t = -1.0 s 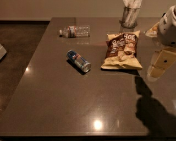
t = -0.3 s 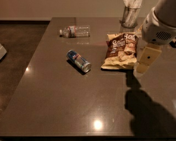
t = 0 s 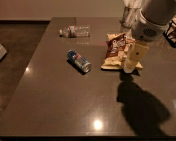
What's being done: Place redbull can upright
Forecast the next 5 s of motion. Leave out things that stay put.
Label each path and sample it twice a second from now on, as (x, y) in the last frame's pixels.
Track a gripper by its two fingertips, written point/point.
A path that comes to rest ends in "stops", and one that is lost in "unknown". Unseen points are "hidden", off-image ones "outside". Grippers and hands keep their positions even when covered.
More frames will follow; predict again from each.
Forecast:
blue and silver Red Bull can: (79, 61) (79, 61) (79, 61) (79, 61) (79, 61) (79, 61) (79, 61) (82, 58) (85, 54) (85, 52) (81, 54)
robot gripper: (127, 72)/(126, 35) (111, 68)/(114, 38) (93, 67)/(101, 41) (79, 68)/(91, 45) (71, 68)/(85, 48) (68, 68)/(81, 51) (70, 65)/(77, 56) (74, 61)/(80, 53) (78, 57)/(83, 49) (77, 55)/(82, 47) (72, 56)/(78, 47)

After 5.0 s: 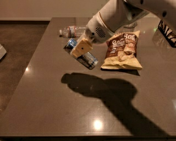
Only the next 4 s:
blue and silver Red Bull can: (81, 54) (77, 56) (76, 56) (82, 59) (85, 62) (87, 64) (88, 65) (88, 66) (87, 67)
robot gripper: (72, 56)/(78, 47) (68, 57)/(74, 46) (68, 56)/(75, 46) (75, 59)/(81, 48) (81, 62)/(86, 51) (84, 65)/(89, 54) (85, 66)/(90, 55) (84, 68)/(90, 56) (82, 71)/(89, 56)

